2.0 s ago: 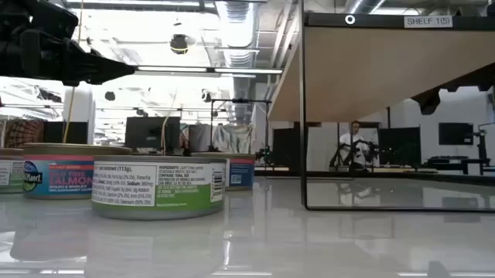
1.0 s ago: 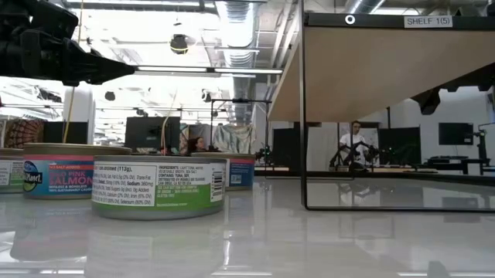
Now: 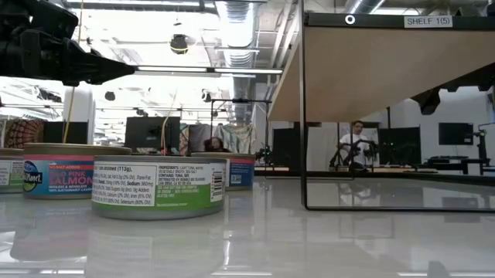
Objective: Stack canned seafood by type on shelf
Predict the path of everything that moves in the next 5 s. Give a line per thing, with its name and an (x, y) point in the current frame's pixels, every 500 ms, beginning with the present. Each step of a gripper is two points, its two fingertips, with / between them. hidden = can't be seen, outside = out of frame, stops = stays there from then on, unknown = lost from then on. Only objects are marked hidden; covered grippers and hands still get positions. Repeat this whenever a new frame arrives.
robot's left gripper: (131, 75)/(123, 74) (131, 70)/(123, 63) (130, 66)/(123, 53) (115, 37)/(96, 21) (124, 29)/(108, 13) (138, 13)/outside (154, 51)/(148, 41) (155, 93)/(147, 86) (145, 127)/(136, 120) (143, 138)/(135, 132) (132, 157)/(125, 154)
robot's right gripper: (386, 72)/(380, 97) (386, 72)/(380, 97) (386, 72)/(380, 97) (386, 71)/(380, 96) (389, 38)/(380, 72) (386, 49)/(380, 81) (391, 39)/(380, 67) (358, 48)/(352, 69) (342, 3)/(330, 26) outside/(327, 16) outside/(327, 14)

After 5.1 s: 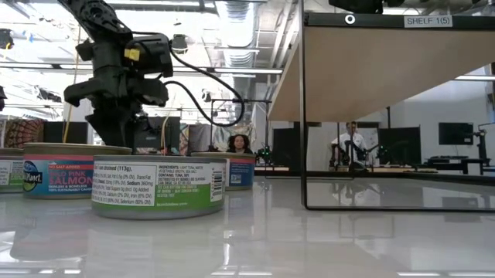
green-label tuna can: hidden hidden (166, 155) (174, 157) (175, 157) (175, 157) (169, 156) (162, 156) (199, 113) (237, 70) (268, 36)
robot's left gripper: (129, 160)/(122, 158) (136, 165)/(136, 165) (145, 156)/(145, 156) (182, 112)/(188, 113) (183, 103)/(187, 109) (185, 127)/(163, 138) (189, 145)/(160, 152) (168, 147)/(156, 149) (179, 120)/(169, 122) (230, 57)/(227, 54) (271, 41)/(273, 28)
robot's right gripper: outside/(327, 14) outside/(327, 12) outside/(322, 18) (328, 1)/(320, 21) outside/(321, 20) (330, 5)/(322, 25) (334, 1)/(324, 24) outside/(325, 22) outside/(327, 19) (355, 14)/(344, 35) (361, 21)/(352, 40)

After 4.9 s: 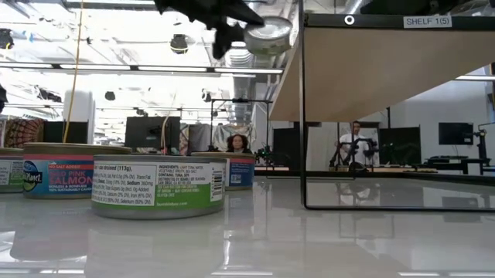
robot's left gripper: (262, 36)/(264, 24) (296, 56)/(300, 44) (298, 74)/(309, 56) (265, 45)/(262, 41) (160, 99)/(157, 99) (129, 134)/(118, 137) (118, 142)/(107, 141) (108, 153)/(99, 152) (108, 159)/(108, 159) (151, 153)/(151, 153) (156, 119)/(153, 121)
robot's right gripper: (359, 24)/(350, 43) (363, 20)/(354, 39) (363, 19)/(354, 39) (367, 25)/(357, 45) (357, 16)/(348, 37) (351, 21)/(343, 38) (353, 23)/(344, 41) (358, 16)/(347, 37) (355, 12)/(345, 33) stops

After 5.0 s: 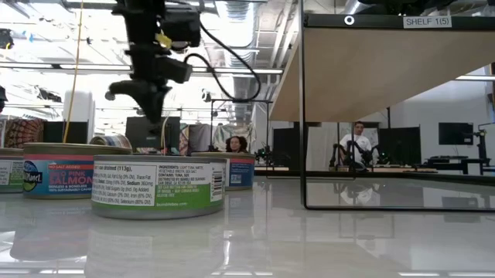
pink and blue salmon can: (111, 158) (112, 158) (113, 158) (149, 109) (203, 67) (286, 35) (352, 10) (346, 14) hidden hidden hidden
robot's left gripper: (156, 119)/(153, 121) (138, 121)/(111, 131) (126, 144)/(99, 154) (143, 121)/(128, 127) (207, 26)/(193, 32) outside outside/(340, 22) (336, 4)/(328, 23) (332, 2)/(321, 12) (242, 21)/(233, 9) (112, 123)/(89, 108)
robot's right gripper: (355, 13)/(345, 34) (351, 18)/(342, 38) (350, 12)/(340, 32) (352, 15)/(342, 34) (366, 8)/(357, 31) (379, 2)/(368, 27) (385, 2)/(371, 26) outside/(370, 21) outside/(367, 23) outside/(367, 22) outside/(361, 20)

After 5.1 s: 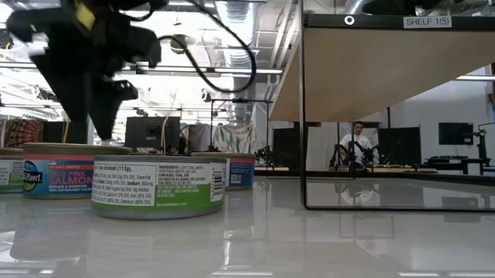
pink and blue salmon can: (77, 171) (79, 170) (123, 155) (159, 157) (167, 157) (164, 157) (167, 152) (176, 131) (216, 46) (271, 0) hidden
robot's left gripper: (107, 136)/(86, 125) (121, 150)/(110, 144) (127, 163)/(127, 163) (160, 100)/(161, 99) (164, 127)/(176, 116) (154, 144)/(159, 146) (160, 140)/(162, 144) (161, 124)/(162, 124) (203, 24)/(203, 11) outside outside

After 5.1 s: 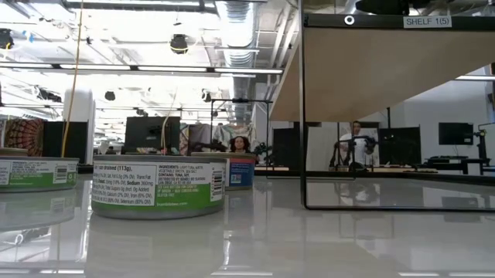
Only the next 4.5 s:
pink and blue salmon can: hidden (338, 3) (330, 11) (330, 10) (333, 6) stops
robot's left gripper: outside (313, 4)/(311, 14) (304, 7)/(299, 22) (305, 8)/(299, 23) (305, 9)/(297, 30) (287, 25)/(276, 45) (225, 36)/(216, 42) (156, 89)/(152, 86) (170, 145)/(178, 131) (157, 169)/(163, 170)

